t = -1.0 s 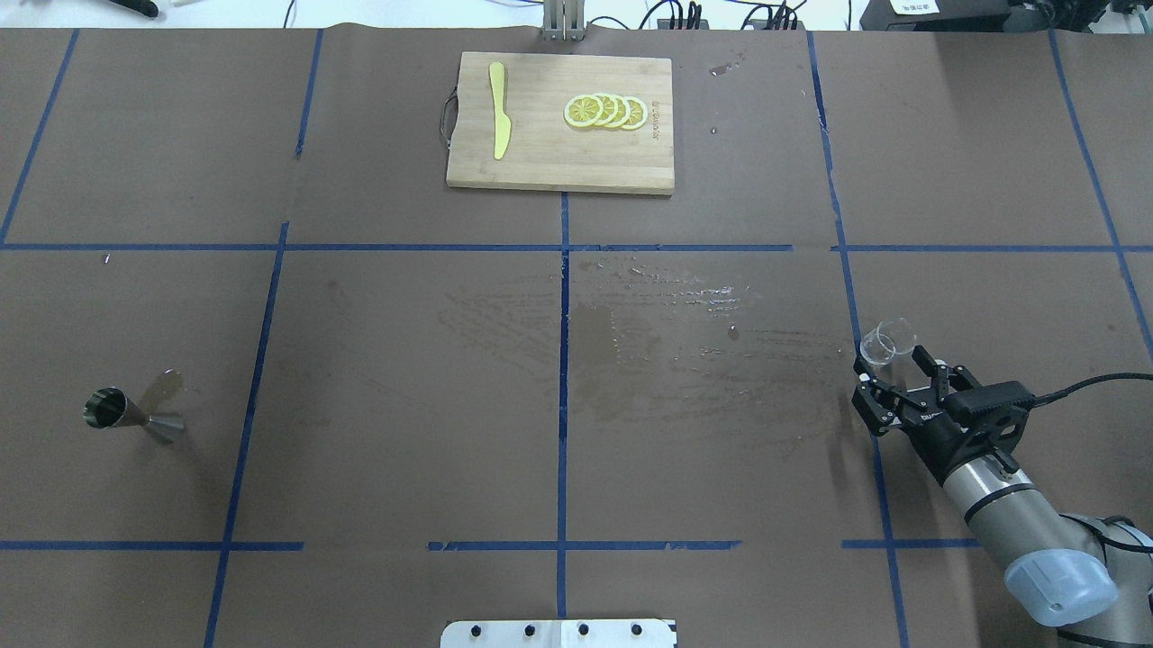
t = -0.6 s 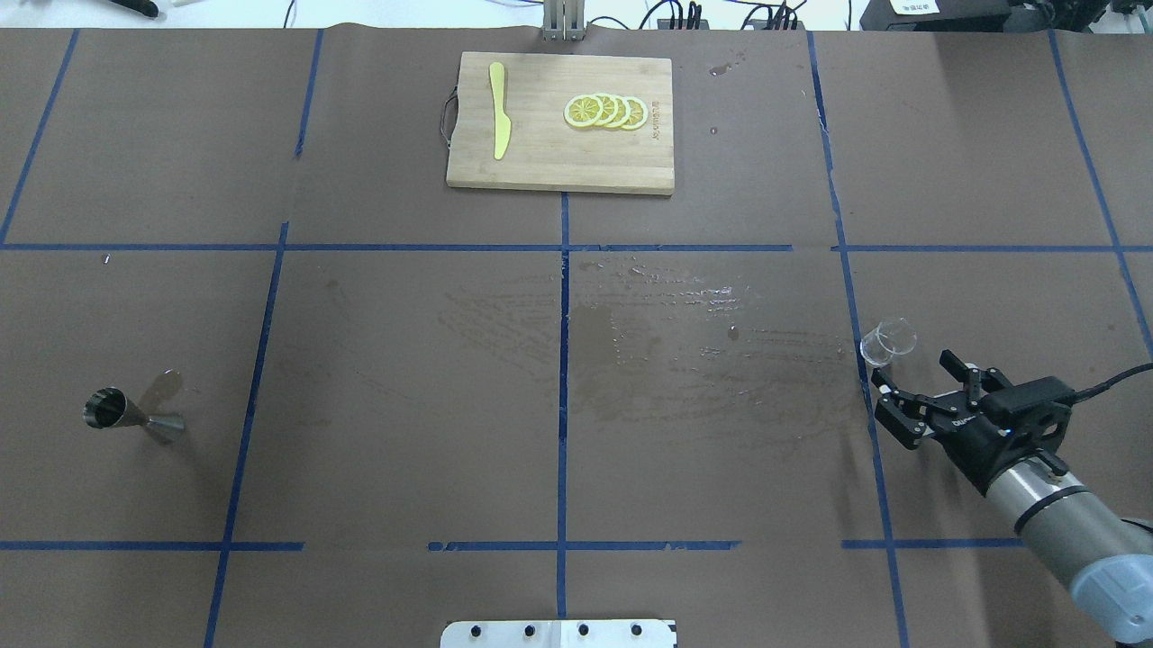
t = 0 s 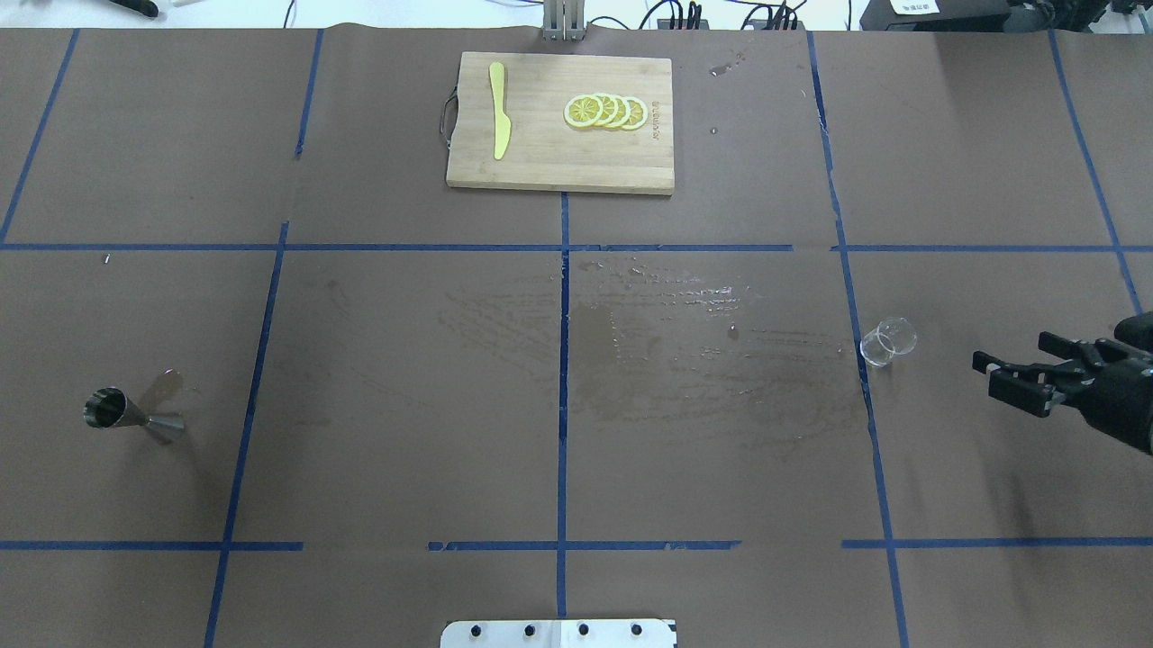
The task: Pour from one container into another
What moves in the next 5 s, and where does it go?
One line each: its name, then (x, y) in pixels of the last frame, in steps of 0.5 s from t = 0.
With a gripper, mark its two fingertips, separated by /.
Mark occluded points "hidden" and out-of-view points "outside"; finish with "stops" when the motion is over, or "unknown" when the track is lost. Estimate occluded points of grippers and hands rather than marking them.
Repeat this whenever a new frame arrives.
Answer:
robot's right gripper: (973, 357)/(1036, 339) (1091, 282)/outside outside outside outside outside outside outside outside outside outside

